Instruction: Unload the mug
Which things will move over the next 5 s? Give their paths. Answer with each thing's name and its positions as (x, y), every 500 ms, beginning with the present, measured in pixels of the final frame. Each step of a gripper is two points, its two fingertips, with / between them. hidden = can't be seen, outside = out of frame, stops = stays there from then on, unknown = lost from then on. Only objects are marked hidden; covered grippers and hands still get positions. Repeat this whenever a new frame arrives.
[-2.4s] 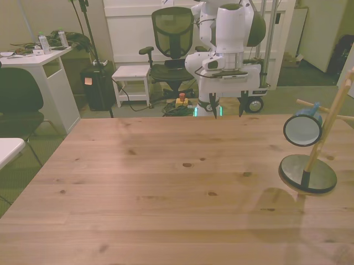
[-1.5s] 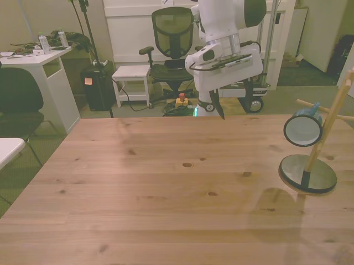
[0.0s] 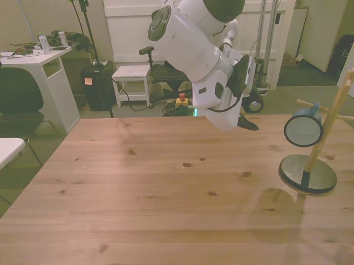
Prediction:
gripper: (252, 123)/(258, 99) (267, 134)/(267, 107) (290, 133)/(284, 106) (294, 131)/(287, 104) (298, 130)/(292, 103) (299, 129)/(292, 102) (298, 130)/(292, 103) (297, 125)/(292, 106) (295, 117)/(293, 110) (292, 114)/(292, 113) (294, 111)/(294, 111)

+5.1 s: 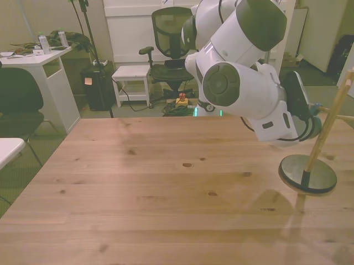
blue enamel mug: (303, 123) (299, 120) (295, 118) (290, 111) (272, 102) (227, 103) (191, 118) (183, 133) (187, 148) (191, 163) (194, 169)
gripper: (294, 111)/(294, 111) (296, 107)/(296, 107) (292, 106)/(291, 105) (287, 100)/(287, 100) (273, 90)/(273, 90) (227, 84)/(227, 84) (191, 105)/(191, 105) (197, 127)/(197, 127) (197, 144)/(198, 144) (200, 156)/(200, 156) (203, 161)/(203, 161)

